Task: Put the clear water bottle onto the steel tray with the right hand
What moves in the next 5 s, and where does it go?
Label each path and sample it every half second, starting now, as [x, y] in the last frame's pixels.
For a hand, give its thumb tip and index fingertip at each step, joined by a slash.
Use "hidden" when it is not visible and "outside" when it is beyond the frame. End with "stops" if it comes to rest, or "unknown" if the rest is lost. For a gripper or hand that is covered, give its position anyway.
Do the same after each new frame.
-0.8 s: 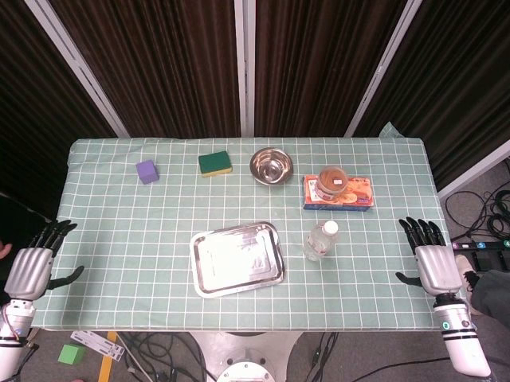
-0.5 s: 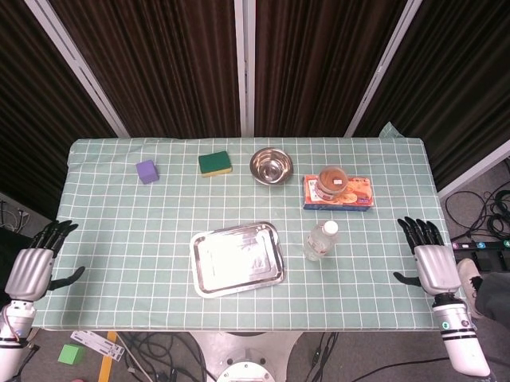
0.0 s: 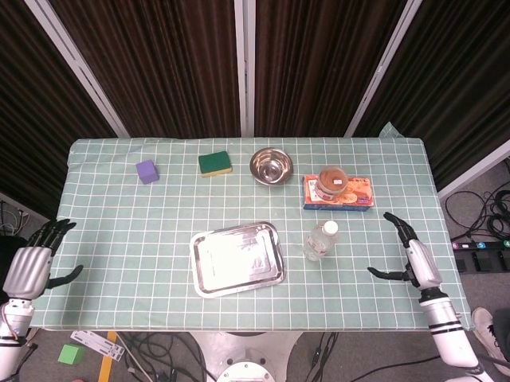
clear water bottle: [320, 241] [320, 241] [320, 241] [321, 240] [313, 224] [307, 217] [308, 215] [280, 219] [268, 226] [252, 242] [245, 251]
left hand: [83, 266]/[76, 224] [79, 264]/[73, 222] [75, 263]/[69, 220] [76, 263]/[69, 221] [77, 263]/[72, 221] [78, 264]/[72, 221] [76, 265]/[70, 222] [73, 266]/[67, 224] [75, 266]/[69, 224] [72, 268]/[65, 225] [70, 268]/[62, 227]
right hand: [368, 268]/[384, 215] [321, 265]/[327, 216] [307, 256]/[308, 216] [304, 246]/[305, 231] [296, 231]/[297, 217] [289, 224]/[291, 209] [291, 223]/[293, 210] [262, 228]/[264, 215] [251, 236]/[252, 222] [237, 252]/[238, 235] [233, 268]/[228, 238]

